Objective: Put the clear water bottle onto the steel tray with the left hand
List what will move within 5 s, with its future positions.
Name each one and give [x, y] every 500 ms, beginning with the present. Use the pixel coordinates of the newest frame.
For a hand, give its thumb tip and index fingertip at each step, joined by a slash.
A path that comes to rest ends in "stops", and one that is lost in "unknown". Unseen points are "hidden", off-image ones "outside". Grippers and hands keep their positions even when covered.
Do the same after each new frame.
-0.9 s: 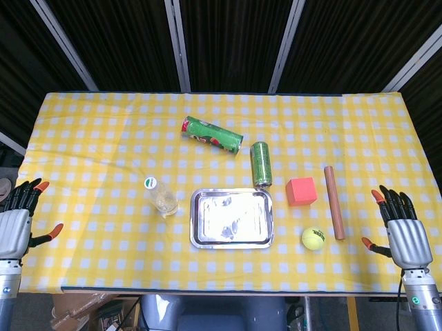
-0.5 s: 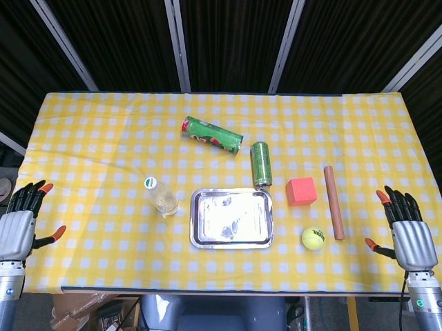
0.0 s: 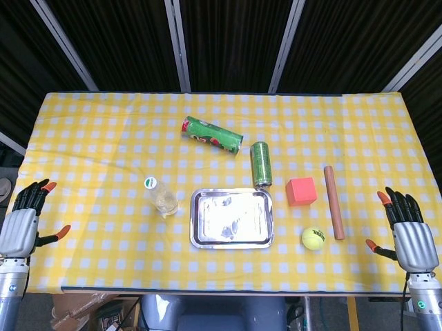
clear water bottle: [162, 198] [162, 198] [162, 198] [163, 198] [170, 198] [183, 197] [201, 194] [211, 185] [204, 186] [192, 190] [195, 181]
left hand: [70, 226]/[57, 183] [112, 221]/[100, 179] [146, 217]/[138, 177] [170, 211]/[166, 180] [178, 206]/[173, 185] [191, 208]/[187, 184] [210, 207]/[208, 182] [221, 199]/[219, 174] [214, 201]/[211, 175] [202, 203]/[201, 178] [206, 197]/[204, 170]

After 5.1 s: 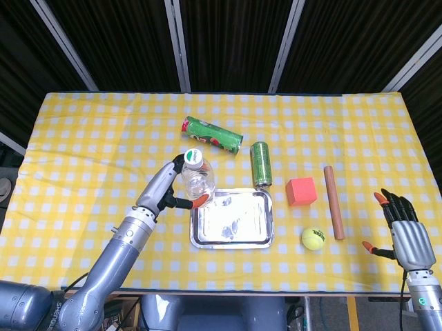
clear water bottle: [198, 179] [207, 169] [176, 190] [178, 191] [227, 197] [213, 192] [142, 178] [169, 194] [220, 207] [230, 208] [234, 215]
left hand: [209, 195]/[207, 168] [217, 187]/[216, 157] [184, 203]/[183, 177] [187, 204]/[185, 179] [235, 212]/[235, 187] [224, 205]/[223, 179] [153, 191]/[151, 166] [178, 206]/[178, 183] [228, 219]/[227, 197] [238, 219]/[237, 197] [238, 226]/[236, 200]

